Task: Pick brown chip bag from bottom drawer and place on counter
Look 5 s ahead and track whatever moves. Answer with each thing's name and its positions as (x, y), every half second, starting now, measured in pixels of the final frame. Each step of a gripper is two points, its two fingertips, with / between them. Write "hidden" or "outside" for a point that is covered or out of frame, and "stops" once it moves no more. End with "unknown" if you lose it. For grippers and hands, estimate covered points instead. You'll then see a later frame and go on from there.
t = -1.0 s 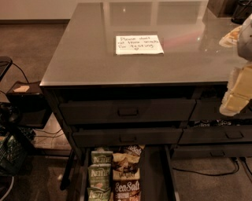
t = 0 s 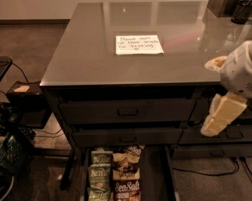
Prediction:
robot gripper: (205, 66)/(205, 133) (183, 92)/(181, 154) (168, 115)/(165, 173) (161, 129)/(158, 184) (161, 129)/(158, 184) (160, 139)/(157, 189) (159, 148)/(155, 195) (157, 157)/(153, 199) (154, 161)/(148, 199) (152, 162)/(148, 199) (149, 161)/(144, 197)

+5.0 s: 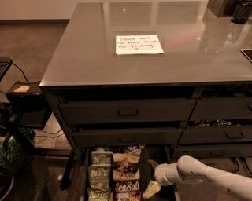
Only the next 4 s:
brown Sea Salt chip bag: (127, 186) (127, 186) (127, 186) (127, 186) (127, 186) (128, 186) (128, 186) (132, 185) (137, 182)
robot gripper: (149, 161)/(144, 197) (144, 160)/(140, 195) (141, 161)/(137, 195) (138, 163)/(135, 195) (135, 166)/(132, 194) (133, 173)/(133, 187) (133, 177)/(133, 184) (136, 175)/(136, 181) (141, 170)/(140, 176)

